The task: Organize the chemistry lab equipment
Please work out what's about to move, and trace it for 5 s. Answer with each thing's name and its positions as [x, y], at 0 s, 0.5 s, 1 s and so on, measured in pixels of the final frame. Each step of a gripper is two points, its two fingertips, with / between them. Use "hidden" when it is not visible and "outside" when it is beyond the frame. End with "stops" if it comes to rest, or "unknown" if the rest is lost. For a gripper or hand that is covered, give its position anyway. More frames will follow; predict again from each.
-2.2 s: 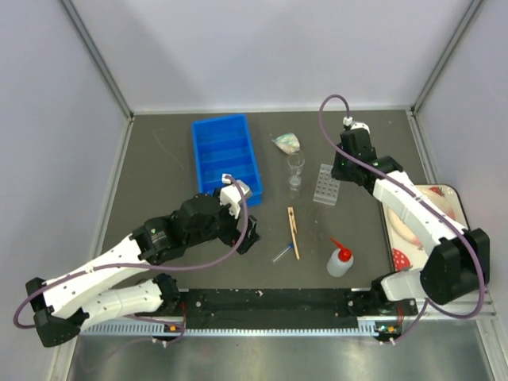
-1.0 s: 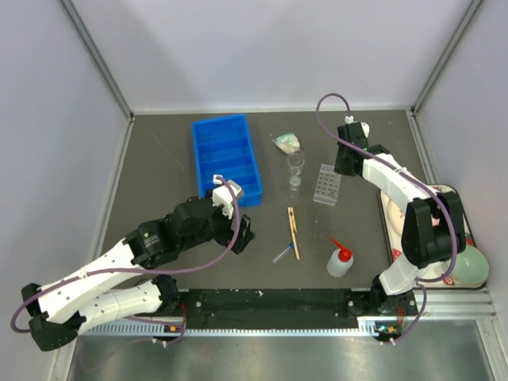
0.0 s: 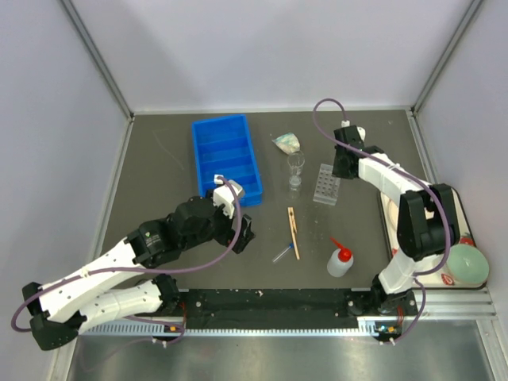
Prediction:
blue-capped test tube: [283, 253] [283, 253] [283, 253] [283, 253] [283, 253] hidden hidden [284, 247] [283, 252] [279, 248] [278, 238]
robot's left gripper: [231, 216]/[254, 234] [232, 216]/[255, 234] [232, 216]/[255, 234] [248, 228]/[267, 243] [263, 249]/[279, 266] [273, 251]/[280, 257] [271, 256]/[271, 257] [278, 257]/[278, 257] [275, 257]/[275, 258] [273, 253]/[273, 253] [267, 235]/[275, 256]
robot's right gripper: [340, 175]/[342, 175] [339, 176]/[341, 176] [335, 176]/[346, 177] [335, 168]/[349, 169] [337, 185]/[351, 185] [338, 191]/[351, 191] [335, 192]/[347, 192] [302, 204]/[309, 200] [286, 232]/[289, 225] [279, 245]/[281, 239] [279, 237]/[279, 237]

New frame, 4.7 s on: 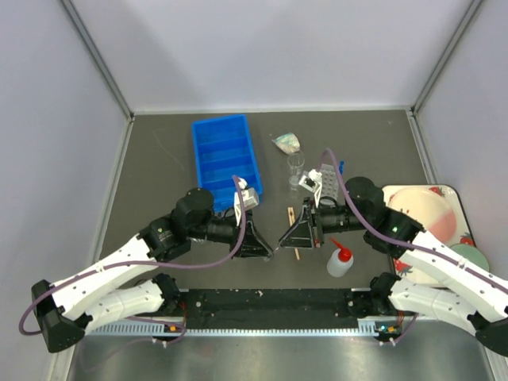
blue-capped test tube: [279, 248] [277, 230] [321, 191] [338, 179] [341, 177] [340, 177] [339, 178] [337, 182] stops
robot's left gripper: [273, 253]/[273, 253] [260, 228]/[272, 248] [235, 218]/[254, 236] [231, 218]/[251, 236] [230, 218]/[249, 236] [229, 218]/[249, 237] [229, 218]/[249, 237] [229, 218]/[249, 237] [231, 219]/[251, 237] [232, 210]/[255, 226] [231, 195]/[258, 206]
robot's right gripper: [279, 243]/[279, 241] [280, 223]/[281, 223] [323, 185]/[324, 185] [341, 177]/[341, 177] [342, 177]/[343, 177] [342, 175]/[343, 175] [341, 176]/[342, 176] [339, 179]/[340, 179] [334, 179]/[344, 180] [343, 161]/[357, 162] [333, 186]/[348, 184]

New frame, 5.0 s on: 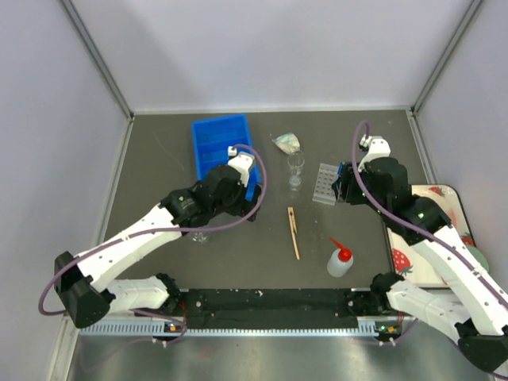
wash bottle with red spout: [340, 261] [340, 261] [340, 261] [340, 261] [340, 261] [338, 254] [316, 219] [279, 175] [258, 171] [252, 179] [268, 193]
blue divided bin: [226, 163] [226, 163] [226, 163] [226, 163] [226, 163] [226, 163] [226, 163] [226, 163] [226, 163] [228, 163] [242, 176]
robot's left gripper: [232, 195]/[258, 206] [231, 195]/[258, 203] [229, 202]/[255, 211] [230, 204]/[255, 214] [231, 205]/[256, 215] [232, 204]/[257, 214] [227, 202]/[253, 212] [198, 194]/[228, 203] [194, 200]/[223, 209] stops
robot's right gripper: [334, 184]/[349, 183] [333, 222]/[352, 220] [330, 239]/[348, 237] [334, 247]/[351, 246] [339, 253]/[351, 252] [340, 253]/[350, 252] [315, 212]/[325, 211] [276, 172]/[285, 169] [249, 166]/[257, 163] [248, 177]/[256, 174] [265, 192]/[273, 189]

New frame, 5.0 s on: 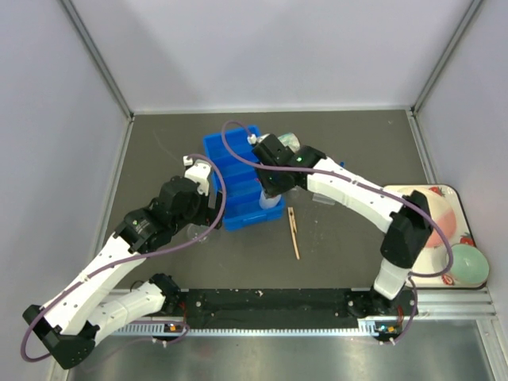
wash bottle with red spout: [270, 194] [278, 225] [281, 237] stops
blue divided bin: [244, 177] [255, 199] [260, 209] stops
robot's right gripper: [267, 193]/[275, 190] [276, 229]/[284, 224] [278, 237]/[286, 232] [280, 238]/[288, 233] [276, 241]/[288, 233] [273, 229]/[288, 219] [305, 165]/[328, 162] [299, 150]/[314, 149] [301, 153]/[314, 153] [299, 160]/[310, 160] [303, 163]/[303, 163]

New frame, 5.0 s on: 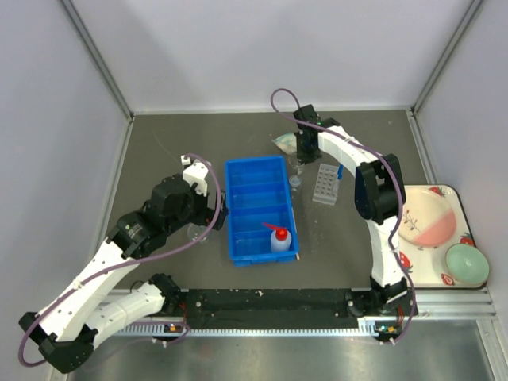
small glass beaker: [295, 163] [291, 157] [285, 154] [262, 183] [247, 210] [243, 218] stops
robot's left gripper: [200, 199]/[227, 210] [199, 199]/[227, 210] [199, 199]/[226, 210] [198, 200]/[226, 210] [197, 200]/[225, 210] [196, 200]/[224, 210] [194, 203]/[221, 214] [193, 206]/[220, 216] [190, 208]/[218, 218] [191, 207]/[220, 215] [195, 213]/[223, 211]
robot's right gripper: [303, 163]/[303, 163] [309, 155]/[309, 155] [294, 149]/[294, 149] [269, 178]/[269, 178] [253, 203]/[253, 203] [250, 215]/[250, 215] [246, 217]/[246, 217] [247, 217]/[248, 216] [245, 219]/[253, 215] [256, 191]/[271, 184] [287, 188]/[304, 182]

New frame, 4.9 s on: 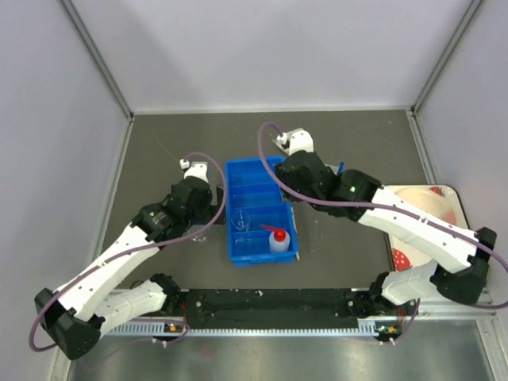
clear glass flask: [198, 232] [198, 232] [198, 232] [198, 232] [198, 232] [198, 232] [198, 225] [210, 226] [228, 232] [239, 234] [246, 237]
robot's left gripper: [194, 210]/[223, 211] [189, 224]/[215, 214] [187, 231]/[213, 220] [185, 236]/[210, 225] [187, 237]/[210, 228] [188, 237]/[210, 228] [186, 227]/[210, 219] [195, 223]/[219, 218] [216, 230]/[241, 232] [224, 231]/[250, 233] [235, 233]/[260, 236]
robot's right gripper: [283, 185]/[300, 178] [297, 198]/[314, 192] [297, 206]/[313, 199] [297, 209]/[312, 203] [297, 210]/[312, 204] [297, 211]/[311, 205] [296, 211]/[310, 205] [295, 213]/[308, 207] [299, 212]/[313, 207] [303, 216]/[317, 211] [311, 214]/[325, 210]

